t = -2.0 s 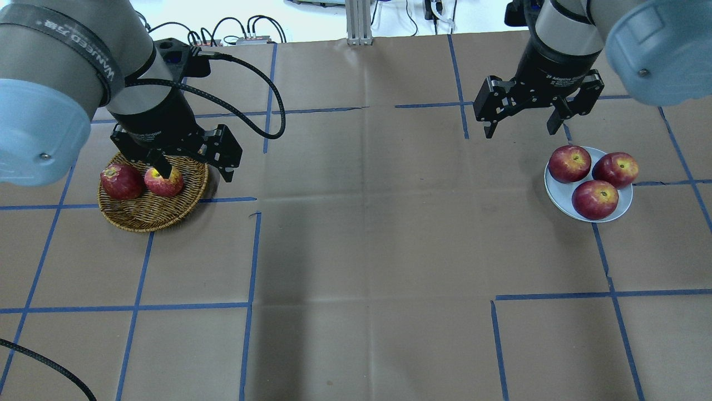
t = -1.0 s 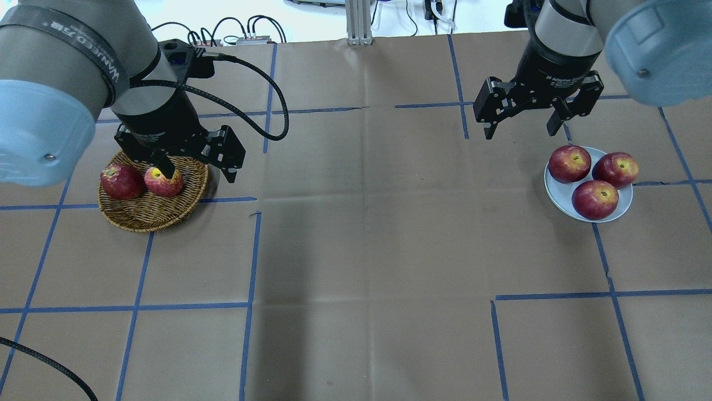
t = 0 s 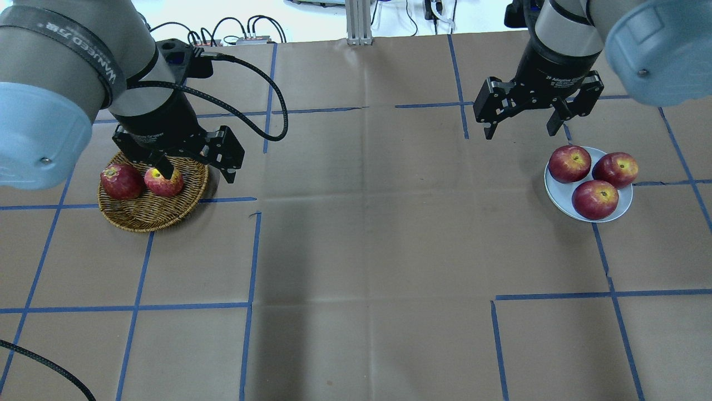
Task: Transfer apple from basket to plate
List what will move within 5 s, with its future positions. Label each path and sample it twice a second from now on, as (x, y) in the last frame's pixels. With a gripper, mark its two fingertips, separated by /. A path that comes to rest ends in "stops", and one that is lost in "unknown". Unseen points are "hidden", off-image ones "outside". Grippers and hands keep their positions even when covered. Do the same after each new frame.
red-yellow apple: (164, 180) (164, 180) (164, 180) (164, 180) (164, 180) (163, 181) (163, 181) (164, 178) (178, 166) (246, 162) (305, 177)
robot's left gripper: (173, 174)/(230, 178) (173, 175)/(230, 178) (171, 172)/(224, 178) (151, 146)/(195, 158) (132, 144)/(167, 158) (138, 161)/(170, 173) (146, 171)/(177, 182) (152, 178)/(180, 187) (165, 165)/(186, 169) (244, 164)/(268, 164) (321, 186)/(345, 184)

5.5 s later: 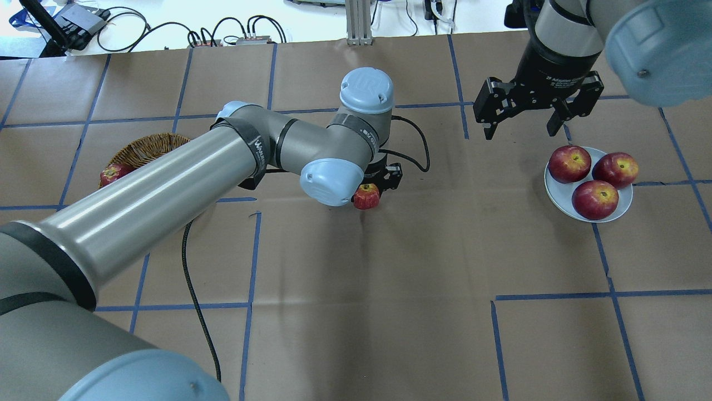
red-yellow apple: (366, 194) (366, 194) (365, 194) (365, 194) (365, 194) (365, 194) (365, 194) (365, 194) (366, 194) (370, 186) (433, 151)
robot's left gripper: (352, 197)/(375, 194) (354, 199)/(378, 196) (343, 188)/(383, 185) (278, 158)/(326, 158) (203, 161)/(256, 169) (178, 165)/(233, 177) (172, 182)/(226, 194) stops
robot's right gripper: (490, 134)/(548, 131) (490, 134)/(548, 131) (490, 134)/(548, 131) (490, 134)/(548, 131) (479, 133)/(536, 130) (388, 142)/(438, 141) (348, 165)/(391, 164) (347, 183)/(386, 182) (351, 194)/(386, 193) (360, 186)/(383, 185) (417, 151)/(444, 149)

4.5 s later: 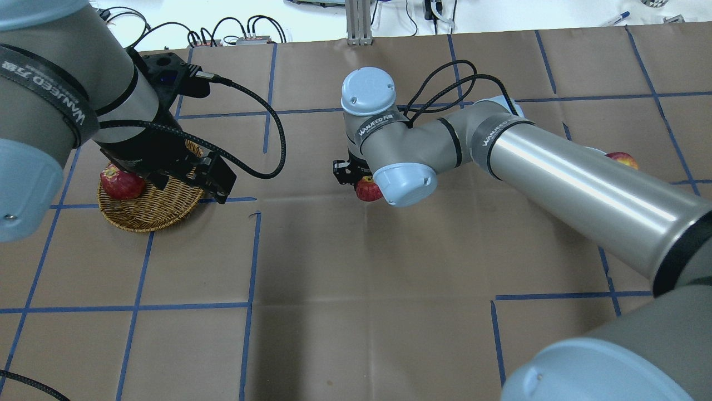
red-yellow apple: (370, 186) (435, 151) (571, 120) (631, 129) (618, 147) (611, 157) (607, 162) stops
robot's right gripper: (360, 185)/(383, 185) (418, 151)/(445, 149) (550, 124)/(578, 118) (612, 135)/(637, 127) (601, 152)/(623, 146) (596, 162)/(618, 155) (593, 159)/(630, 148) (603, 135)/(644, 122) (574, 125)/(623, 114) (508, 140)/(564, 132) (496, 147)/(554, 139)

